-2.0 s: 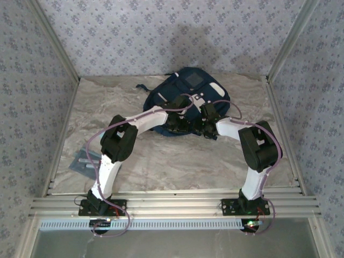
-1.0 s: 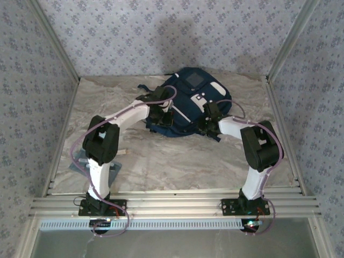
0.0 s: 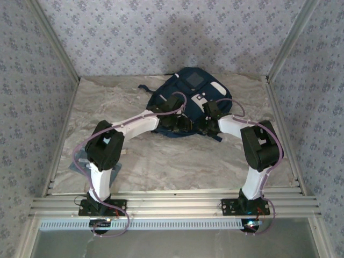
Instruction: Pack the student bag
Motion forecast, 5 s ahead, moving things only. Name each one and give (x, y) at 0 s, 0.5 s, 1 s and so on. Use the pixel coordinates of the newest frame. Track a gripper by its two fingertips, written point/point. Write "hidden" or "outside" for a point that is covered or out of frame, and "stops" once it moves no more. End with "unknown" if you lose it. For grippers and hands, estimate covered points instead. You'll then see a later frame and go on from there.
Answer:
navy blue backpack: (189, 103) (189, 103) (189, 103) (188, 103) (187, 103) (189, 103) (192, 104) (194, 105) stops
left gripper: (192, 122)/(191, 129) (192, 123)/(192, 129) (192, 124)/(192, 128) (186, 124)/(185, 127) (179, 123)/(179, 127) (185, 122)/(185, 127) (191, 121)/(190, 127) (183, 119)/(183, 125) (176, 117)/(175, 122) stops
right gripper: (199, 125)/(199, 130) (199, 125)/(199, 130) (199, 125)/(199, 130) (199, 126)/(199, 130) (201, 121)/(201, 127) (198, 121)/(201, 130) (196, 123)/(203, 133) (205, 122)/(208, 130) (214, 121)/(213, 126) (212, 118)/(210, 122) (208, 115)/(206, 119)

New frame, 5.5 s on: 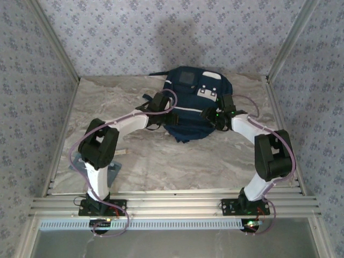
left gripper: (178, 117)/(178, 123) (182, 124)/(181, 129) (184, 123)/(183, 129) (187, 116)/(186, 125) (189, 120)/(187, 126) (191, 121)/(189, 127) (191, 121)/(189, 127) (190, 120)/(189, 126) (190, 117)/(189, 123) (192, 115)/(191, 121) (191, 118)/(190, 124)
right gripper: (203, 111)/(202, 116) (208, 111)/(207, 115) (214, 109)/(211, 113) (215, 102)/(212, 105) (215, 97)/(213, 101) (214, 96)/(212, 99) (213, 95)/(211, 98) stops

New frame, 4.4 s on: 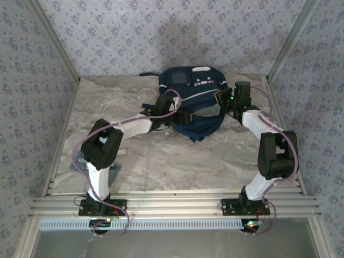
left gripper: (192, 114)/(191, 120) (191, 117)/(190, 124) (191, 119)/(190, 125) (192, 120)/(191, 125) (192, 121)/(190, 127) (190, 121)/(188, 127) (189, 120)/(188, 125) (190, 119)/(189, 125) (192, 113)/(192, 120) (190, 112)/(189, 119) (184, 117)/(183, 124)

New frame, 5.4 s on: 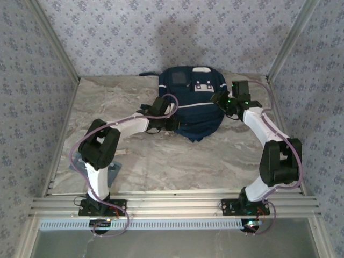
left gripper: (180, 123)/(179, 128) (199, 131)/(198, 138) (193, 110)/(190, 116) (199, 119)/(195, 125) (200, 120)/(196, 124) (201, 120)/(198, 123) (200, 112)/(197, 116) (198, 105)/(197, 109) (204, 94)/(204, 98) (210, 92)/(210, 96) (212, 92)/(212, 95)
right gripper: (214, 95)/(211, 101) (204, 108)/(201, 114) (206, 123)/(204, 128) (208, 123)/(206, 127) (208, 123)/(206, 127) (208, 123)/(206, 127) (213, 122)/(211, 126) (221, 112)/(220, 116) (218, 108)/(216, 114) (214, 108)/(212, 115) (215, 109)/(213, 116)

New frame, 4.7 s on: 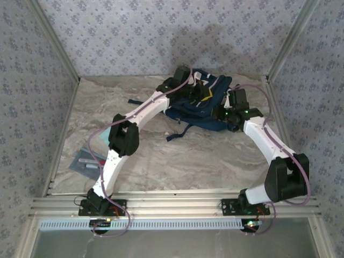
translucent blue pouch with markers: (95, 167) (95, 167) (95, 167) (95, 167) (95, 167) (95, 167) (95, 167) (95, 167) (96, 167) (96, 164) (95, 159)
left gripper: (211, 92)/(211, 96) (212, 91)/(212, 95) (214, 91)/(214, 95) (216, 91)/(217, 95) (213, 86)/(213, 90) (215, 90)/(215, 94) (197, 94)/(198, 99) (165, 115)/(161, 127) (129, 142)/(119, 160) (107, 156)/(95, 175) (104, 154)/(99, 163)
right gripper: (213, 109)/(211, 116) (216, 109)/(214, 116) (217, 110)/(216, 118) (205, 116)/(203, 123) (185, 114)/(184, 122) (179, 119)/(178, 126) (185, 126)/(185, 135) (186, 126)/(186, 135) (185, 124)/(185, 133) (184, 123)/(183, 131) (183, 122)/(181, 130)

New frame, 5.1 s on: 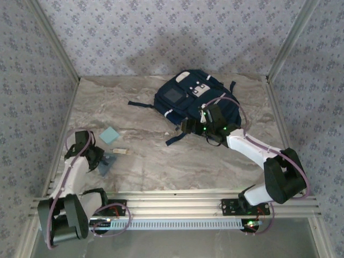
translucent blue pouch with markers: (95, 157) (118, 135) (141, 114) (169, 108) (199, 107) (228, 105) (248, 113) (257, 118) (253, 117) (253, 111) (236, 106)
left gripper: (104, 153)/(99, 161) (124, 134)/(121, 140) (145, 116)/(143, 120) (165, 109)/(163, 114) (185, 105)/(183, 112) (206, 101)/(203, 110) (216, 114)/(212, 122) (219, 123)/(213, 130) (214, 119)/(210, 124) (207, 103)/(206, 107) (206, 94)/(205, 99)
right gripper: (182, 121)/(181, 130) (167, 121)/(166, 130) (152, 120)/(151, 129) (172, 118)/(171, 125) (201, 115)/(199, 121) (230, 112)/(228, 116) (247, 118)/(245, 121) (256, 123)/(253, 126) (253, 123)/(251, 126) (253, 117)/(250, 120) (237, 111)/(234, 114)

